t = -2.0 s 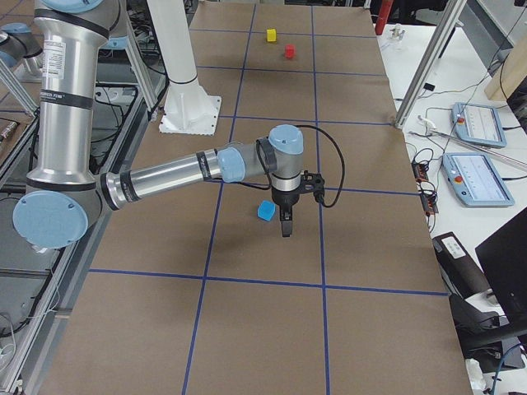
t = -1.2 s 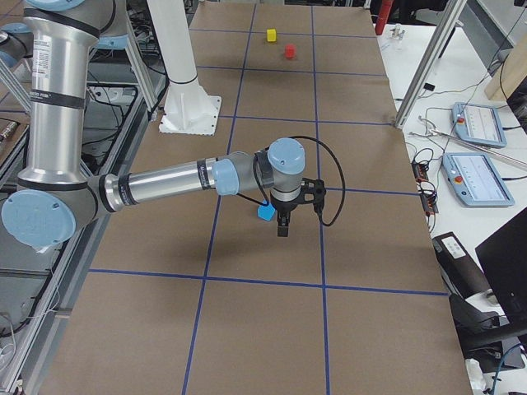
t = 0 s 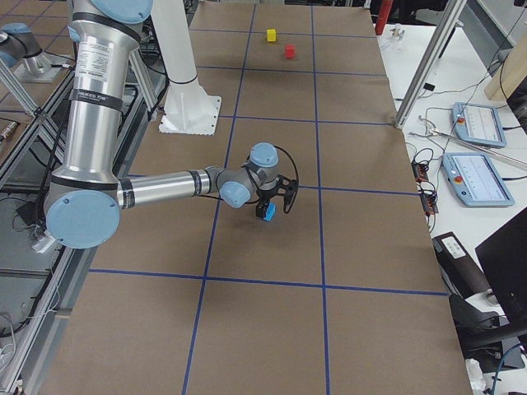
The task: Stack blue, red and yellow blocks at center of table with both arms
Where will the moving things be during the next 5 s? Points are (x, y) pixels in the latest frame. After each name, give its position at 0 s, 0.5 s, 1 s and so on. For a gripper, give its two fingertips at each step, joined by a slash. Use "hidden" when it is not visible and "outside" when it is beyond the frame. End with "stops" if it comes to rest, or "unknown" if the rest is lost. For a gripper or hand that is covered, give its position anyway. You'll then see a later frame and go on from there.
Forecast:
blue block: (266, 211) (266, 211) (267, 207) (281, 169) (287, 146) (292, 127) (294, 117) stops
robot's left gripper: outside outside outside outside outside outside outside outside outside outside (282, 10)/(282, 18)
robot's right gripper: (272, 196)/(264, 215) (268, 201)/(260, 220) (269, 204)/(264, 215) (282, 170)/(277, 180) (290, 125)/(287, 133) (293, 114)/(292, 121) (294, 113)/(293, 120) (292, 113)/(291, 120) (292, 109)/(291, 119) (296, 107)/(294, 121) (301, 115)/(298, 131)

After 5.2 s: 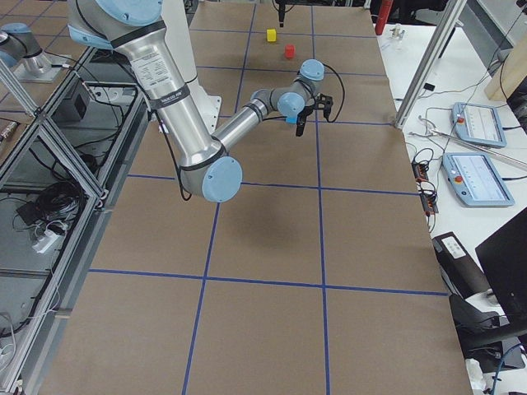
red block: (289, 51) (289, 51) (289, 51) (288, 51) (292, 53) (293, 66) (288, 88) (292, 99) (294, 103) stops
robot's left gripper: (282, 17)/(281, 25) (286, 38)/(286, 46) (288, 44)/(288, 52) (287, 47)/(287, 54) (287, 51)/(286, 55) (293, 64)/(293, 69) (284, 89)/(283, 95) (291, 99)/(289, 106) (295, 99)/(293, 106) stops
robot's right gripper: (301, 118)/(298, 134) (299, 125)/(297, 142) (299, 126)/(296, 143) (297, 127)/(295, 144) (299, 127)/(296, 144) (301, 141)/(300, 159) (302, 155)/(302, 174) (303, 159)/(303, 177) stops

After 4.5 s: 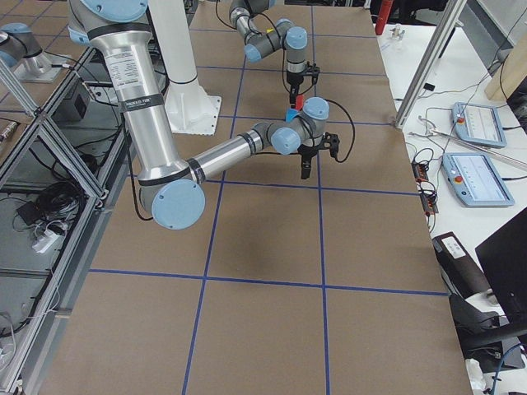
robot's left gripper: (295, 100)/(294, 107) (295, 101)/(294, 108) (294, 102)/(292, 109) (292, 103)/(290, 110) (292, 103)/(290, 110) (292, 103)/(290, 110) (292, 103)/(290, 110) (291, 103)/(289, 111) (291, 100)/(288, 112) (293, 89)/(289, 100) (289, 63)/(286, 73)

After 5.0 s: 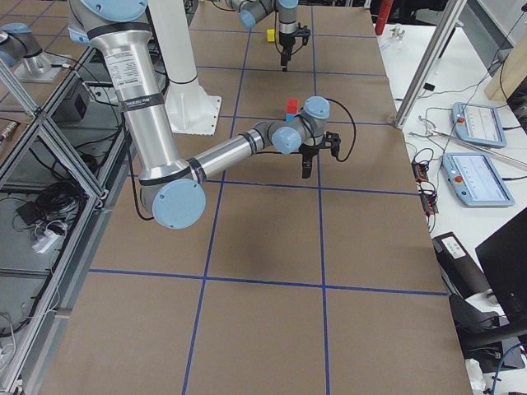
robot's left gripper: (289, 61)/(286, 71) (288, 40)/(283, 49) (286, 29)/(282, 37) (281, 25)/(278, 32) (280, 25)/(279, 32) (277, 26)/(278, 32) (277, 27)/(279, 33) (276, 27)/(278, 33) (274, 28)/(275, 34) (272, 31)/(273, 37) (271, 34)/(272, 37)

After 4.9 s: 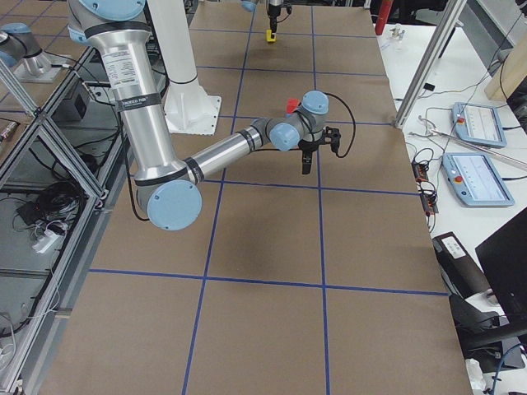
yellow block: (271, 35) (281, 45) (290, 57) (291, 85) (292, 90) (292, 95) stops
robot's left gripper: (271, 34)/(272, 37) (279, 38)/(279, 40) (292, 54)/(291, 58) (295, 82)/(293, 88) (298, 92)/(296, 99) stops
robot's right gripper: (305, 154)/(305, 173) (305, 155)/(305, 174) (313, 166)/(312, 185) (313, 190)/(314, 212) (309, 198)/(311, 220) stops

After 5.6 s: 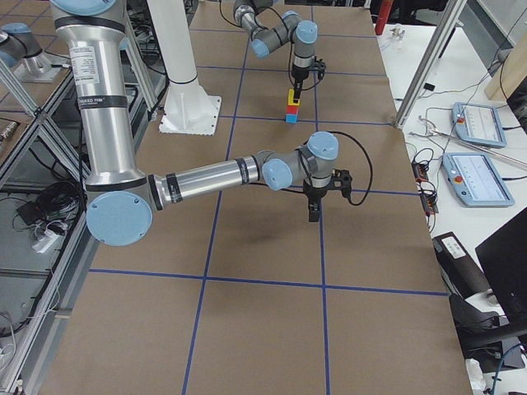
robot's left gripper: (297, 94)/(296, 101) (297, 94)/(296, 101) (297, 88)/(296, 100) (294, 62)/(291, 73) (302, 23)/(298, 32) (301, 0)/(297, 7) outside outside stops
robot's right gripper: (310, 198)/(312, 220) (310, 198)/(312, 220) (310, 198)/(311, 220) (312, 200)/(313, 222) (312, 207)/(311, 232) (310, 217)/(309, 244) (308, 220)/(308, 247) (304, 218)/(306, 244) (306, 223)/(310, 248) (308, 222)/(313, 247) (312, 224)/(319, 250)

